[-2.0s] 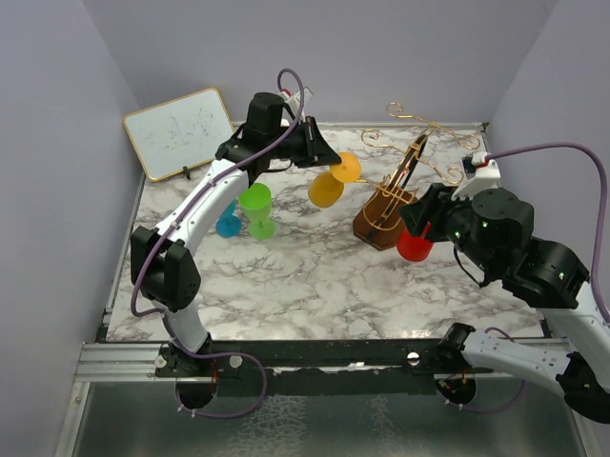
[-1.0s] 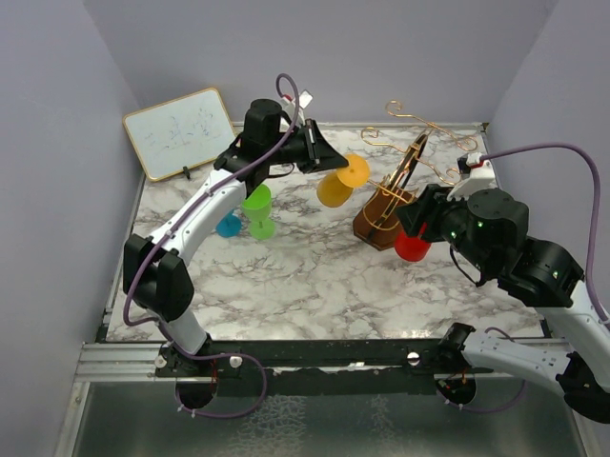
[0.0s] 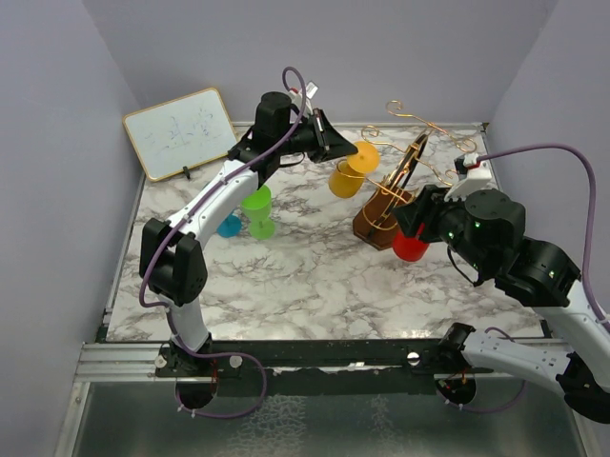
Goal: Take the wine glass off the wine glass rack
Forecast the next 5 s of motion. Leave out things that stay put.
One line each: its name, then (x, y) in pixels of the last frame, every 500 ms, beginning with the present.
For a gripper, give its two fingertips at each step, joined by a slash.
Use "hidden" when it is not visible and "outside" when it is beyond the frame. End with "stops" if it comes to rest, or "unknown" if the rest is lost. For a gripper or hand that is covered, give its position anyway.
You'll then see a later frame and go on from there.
yellow wine glass: (353, 171) (314, 157) (299, 125) (293, 137) (290, 155) (287, 170) (287, 174) (290, 171) (292, 173) (292, 174) (290, 184)
robot's left gripper: (355, 149)/(356, 149) (318, 134)/(319, 134) (296, 107)/(296, 106) (280, 133)/(281, 133) (277, 152)/(277, 153) (277, 172)/(278, 173) (278, 179)/(278, 180) (267, 172)/(276, 176) (254, 202)/(266, 194) (259, 225)/(267, 213) (267, 230)/(271, 220)
robot's right gripper: (395, 208)/(412, 207) (389, 209)/(406, 208) (347, 196)/(363, 189) (325, 196)/(337, 185) (310, 204)/(319, 191) (302, 204)/(309, 190) (293, 203)/(296, 196) (294, 197)/(295, 196) (312, 214)/(313, 212) (288, 217)/(289, 215) (285, 222)/(286, 221)

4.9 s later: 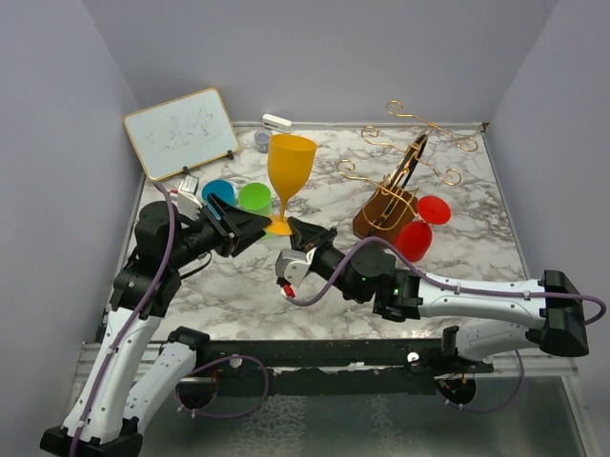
yellow wine glass: (289, 178) (293, 206) (267, 233) (246, 247) (243, 248) (243, 248) (243, 249) (245, 243) (248, 223) (235, 227) (239, 231)
robot's left gripper: (266, 230)/(270, 219) (269, 228)/(269, 227) (238, 253)/(238, 253) (211, 273)/(212, 273) (210, 274)/(210, 274) (210, 274)/(210, 274) (210, 274)/(210, 274) (191, 279)/(198, 266) (175, 233)/(189, 222) (189, 140)/(209, 130) (189, 128)/(208, 118)
robot's right gripper: (286, 220)/(287, 219) (281, 235)/(283, 229) (307, 247)/(313, 230) (290, 209)/(301, 189) (258, 206)/(263, 190) (260, 223)/(264, 208) (251, 230)/(253, 224) (254, 224)/(255, 222) (263, 200)/(264, 199) (243, 209)/(244, 209) (249, 218)/(250, 217)

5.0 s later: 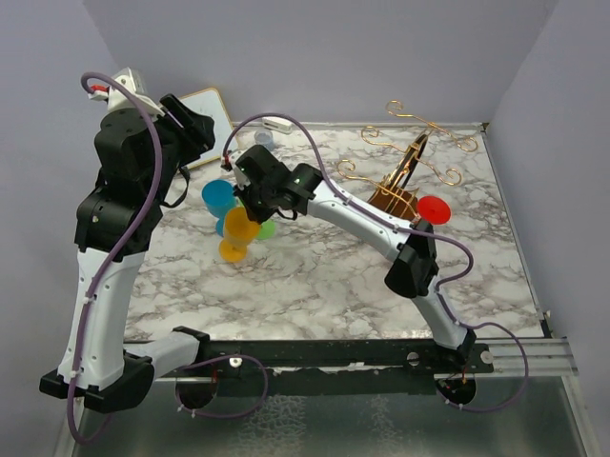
yellow wine glass: (239, 231) (232, 231) (224, 230) stops
red wine glass: (420, 230) (420, 230) (420, 230) (420, 230) (420, 230) (420, 230) (420, 230) (420, 230) (420, 230) (420, 229) (435, 223)
robot's left gripper: (189, 129)/(208, 119) (185, 135)/(204, 125) (186, 132)/(205, 122) (210, 127)/(228, 119) (271, 113)/(284, 108) (277, 141)/(290, 137) (275, 151)/(288, 149) (276, 163)/(288, 161) (274, 163)/(287, 161) (274, 168)/(287, 166) (274, 169)/(287, 167)
robot's right gripper: (249, 218)/(250, 218) (240, 221)/(244, 218) (241, 211)/(251, 203) (272, 194)/(287, 180) (379, 104)/(395, 101) (458, 160)/(469, 165) (447, 190)/(457, 199) (448, 197)/(458, 206) (443, 207)/(453, 216) (442, 210)/(445, 212) (445, 205)/(446, 206)

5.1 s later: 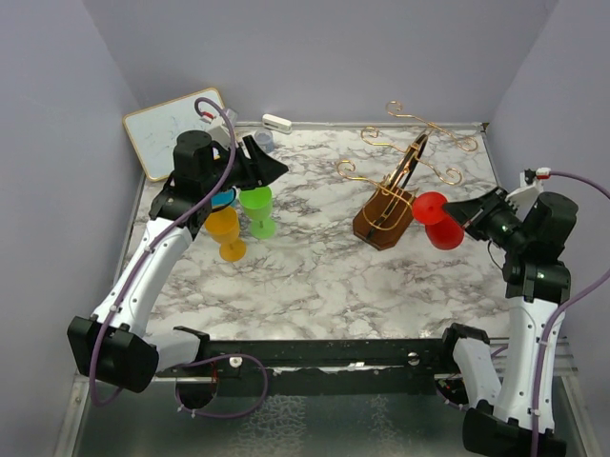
red wine glass: (438, 222) (438, 223) (431, 226) (426, 221) (439, 211) (467, 194) (460, 143) (392, 113) (349, 127) (325, 160) (313, 164)
robot's left gripper: (274, 169)/(286, 166) (273, 170)/(285, 168) (273, 170)/(285, 168) (273, 170)/(285, 168) (273, 170)/(285, 168) (273, 170)/(285, 168) (269, 169)/(281, 166) (267, 175)/(279, 170) (259, 175)/(270, 164) (269, 196)/(275, 180) (273, 201)/(278, 186)
robot's right gripper: (446, 205)/(447, 205) (447, 207)/(448, 207) (441, 209)/(442, 210) (436, 205)/(437, 205) (448, 194)/(449, 195) (477, 182)/(477, 182) (459, 143)/(461, 143) (394, 108)/(395, 107) (328, 162)/(329, 161) (310, 200)/(311, 198) (295, 210)/(296, 208)

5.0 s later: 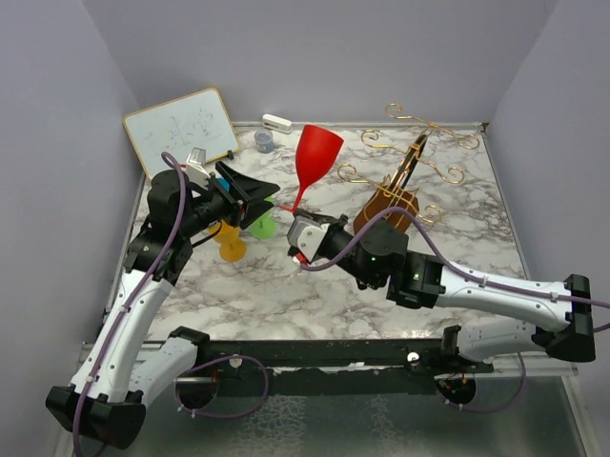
red wine glass: (313, 164) (312, 168) (317, 169) (326, 169) (327, 170) (320, 172) (317, 172) (317, 173) (312, 185) (303, 197) (293, 223)
robot's left gripper: (273, 201)/(278, 186) (274, 202)/(279, 187) (276, 204)/(280, 189) (277, 206)/(281, 191) (278, 207)/(282, 192) (280, 209)/(283, 194) (281, 211)/(284, 195) (282, 207)/(284, 201) (284, 207)/(284, 207) (273, 216)/(273, 216) (258, 230)/(258, 229)
robot's right gripper: (295, 210)/(295, 209) (284, 214)/(285, 213) (282, 212)/(282, 210) (289, 212)/(290, 211) (291, 211)/(292, 210) (283, 215)/(284, 213) (279, 215)/(280, 214) (278, 216)/(279, 215) (277, 230)/(283, 219) (294, 229)/(302, 215) (259, 171)/(270, 158)

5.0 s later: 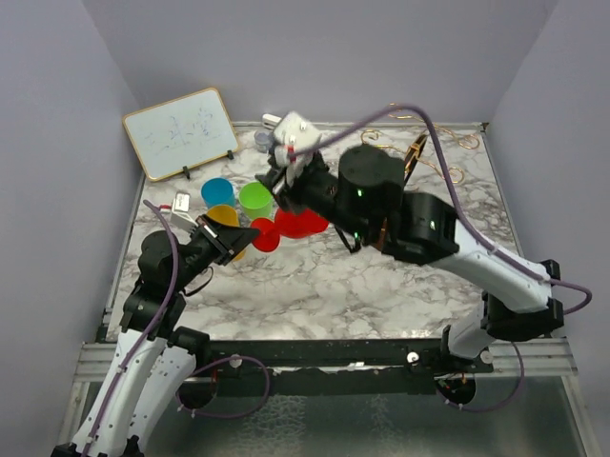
red wine glass: (293, 223) (293, 222) (292, 220) (292, 219) (292, 218) (292, 220) (283, 225) (269, 231) (262, 231) (260, 234) (255, 233)
robot's left gripper: (258, 230)/(258, 229) (256, 233)/(256, 233) (255, 231)/(255, 231) (255, 230)/(255, 230) (256, 230)/(256, 229) (246, 232)/(255, 223) (196, 219)/(214, 205) (204, 170)/(226, 159) (177, 184)/(193, 169) (183, 187)/(198, 174) (184, 188)/(199, 175)
robot's right gripper: (259, 173)/(270, 160) (334, 139)/(352, 127) (325, 191)/(337, 178) (321, 198)/(331, 186) (311, 202)/(316, 196) (311, 203)/(312, 202) (300, 211)/(301, 210) (283, 218)/(284, 217) (275, 219)/(276, 218) (272, 222)/(275, 220) (265, 221)/(272, 216)

